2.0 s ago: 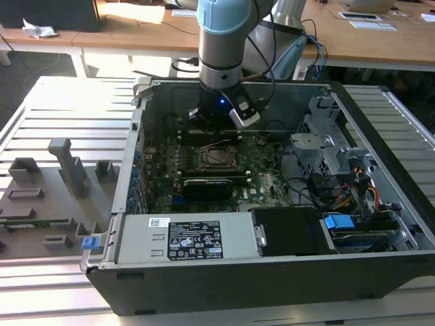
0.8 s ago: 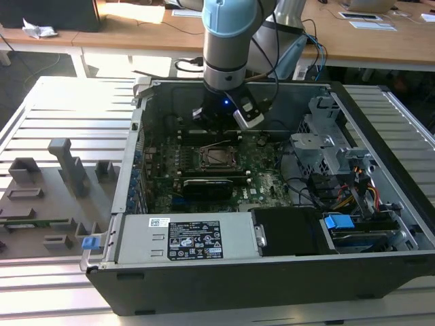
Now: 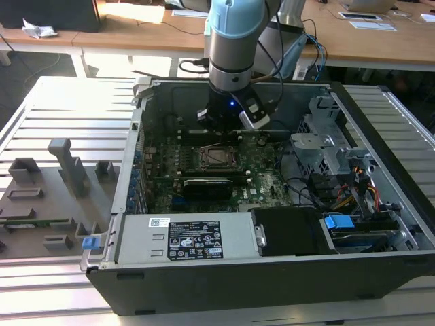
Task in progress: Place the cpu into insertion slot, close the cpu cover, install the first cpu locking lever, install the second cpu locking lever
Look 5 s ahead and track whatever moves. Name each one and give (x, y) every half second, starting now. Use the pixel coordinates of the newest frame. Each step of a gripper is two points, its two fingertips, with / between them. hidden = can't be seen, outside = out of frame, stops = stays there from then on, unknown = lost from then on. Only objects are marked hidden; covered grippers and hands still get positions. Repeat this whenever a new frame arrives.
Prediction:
gripper: (223, 139)/(223, 139) (225, 140)/(224, 140) (226, 140)/(226, 140) (227, 141)/(226, 141) (227, 142)/(227, 142) (228, 142)/(227, 142) (228, 143)/(228, 143) (228, 145)/(228, 145) (228, 149)/(228, 149) (229, 147)/(228, 147) (230, 139)/(229, 139)

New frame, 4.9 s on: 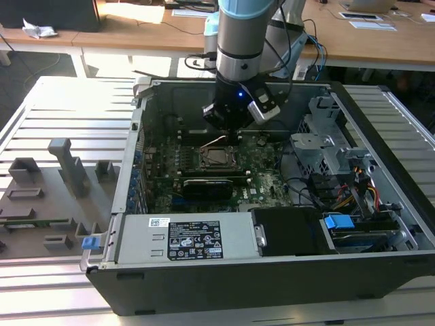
gripper: (229, 140)/(229, 140) (231, 133)/(230, 133) (225, 134)/(224, 134) (219, 135)/(219, 135) (217, 135)/(217, 135) (215, 136)/(215, 136) (215, 137)/(215, 137) (218, 138)/(217, 138) (221, 138)/(220, 138) (223, 140)/(223, 140) (225, 141)/(225, 141)

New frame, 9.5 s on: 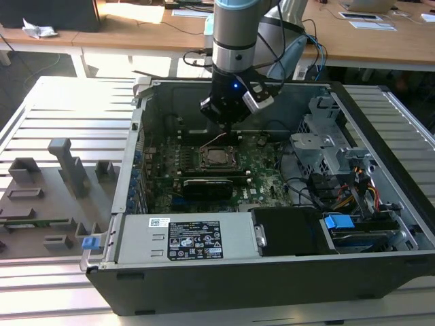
gripper: (226, 134)/(226, 134) (227, 132)/(227, 132) (227, 130)/(227, 130) (228, 125)/(227, 125) (227, 127)/(227, 127) (224, 130)/(224, 130) (224, 133)/(223, 133) (224, 135)/(223, 135) (224, 135)/(224, 135) (226, 136)/(225, 136) (226, 138)/(226, 138)

